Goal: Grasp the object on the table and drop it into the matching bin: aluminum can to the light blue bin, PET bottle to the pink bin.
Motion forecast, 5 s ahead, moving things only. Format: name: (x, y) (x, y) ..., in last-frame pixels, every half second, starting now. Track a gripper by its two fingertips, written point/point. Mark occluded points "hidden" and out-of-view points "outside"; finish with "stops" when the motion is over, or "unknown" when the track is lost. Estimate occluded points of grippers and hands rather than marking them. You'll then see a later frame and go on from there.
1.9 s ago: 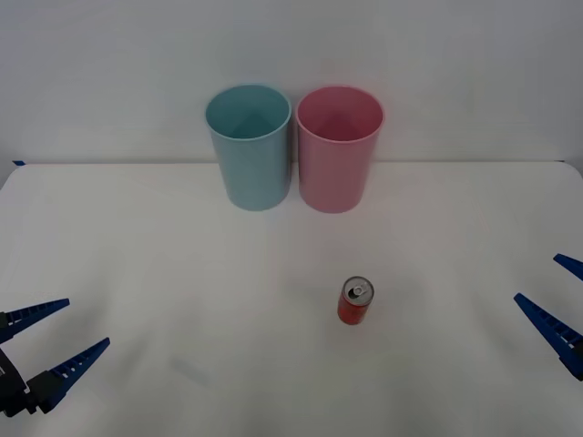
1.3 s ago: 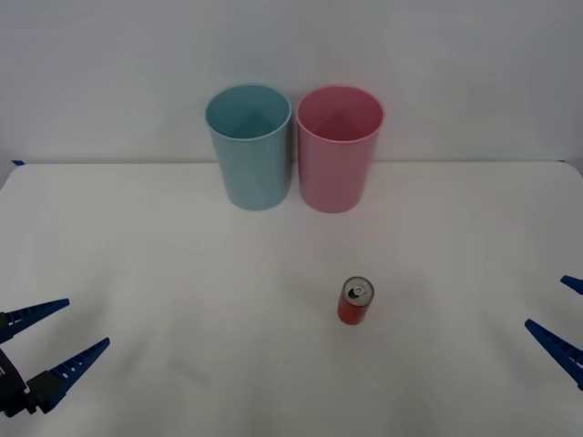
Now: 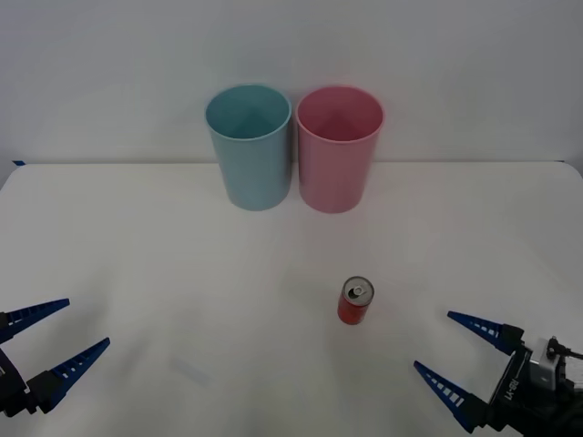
red aluminum can: (355, 300) (355, 300) (355, 300) (355, 300) (355, 299) (355, 297) (356, 294) (360, 280) (364, 266) (364, 245) (341, 194)
right gripper: (449, 314)/(415, 363) (422, 309)/(385, 356) (402, 296)/(367, 340) (386, 285)/(350, 326) (379, 284)/(344, 315) (372, 283)/(339, 304) (367, 281)/(334, 293) (370, 268)/(338, 279) (374, 255)/(342, 265) (373, 236)/(341, 244) (351, 185)/(317, 190)

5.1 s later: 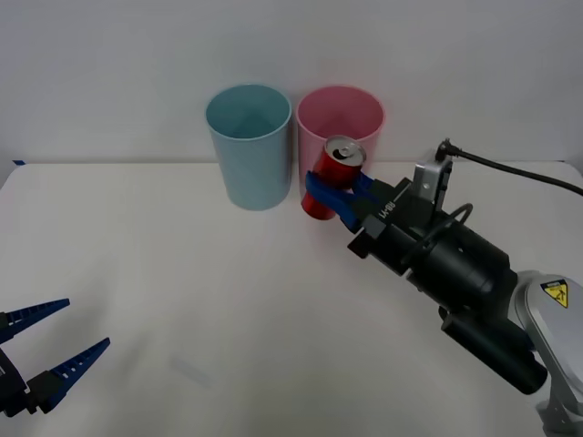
red aluminum can: (333, 178) (299, 121) (271, 88) (257, 74) (247, 66) hidden hidden hidden hidden hidden hidden
right gripper: (343, 169)/(309, 174) (309, 110)/(275, 117) (281, 76)/(249, 86) (266, 61)/(236, 72) (255, 53)/(227, 64) (255, 46)/(217, 65) (268, 58)/(224, 87) (288, 80)/(239, 120) (321, 113)/(274, 161) (367, 157)/(325, 209) (413, 201)/(376, 258)

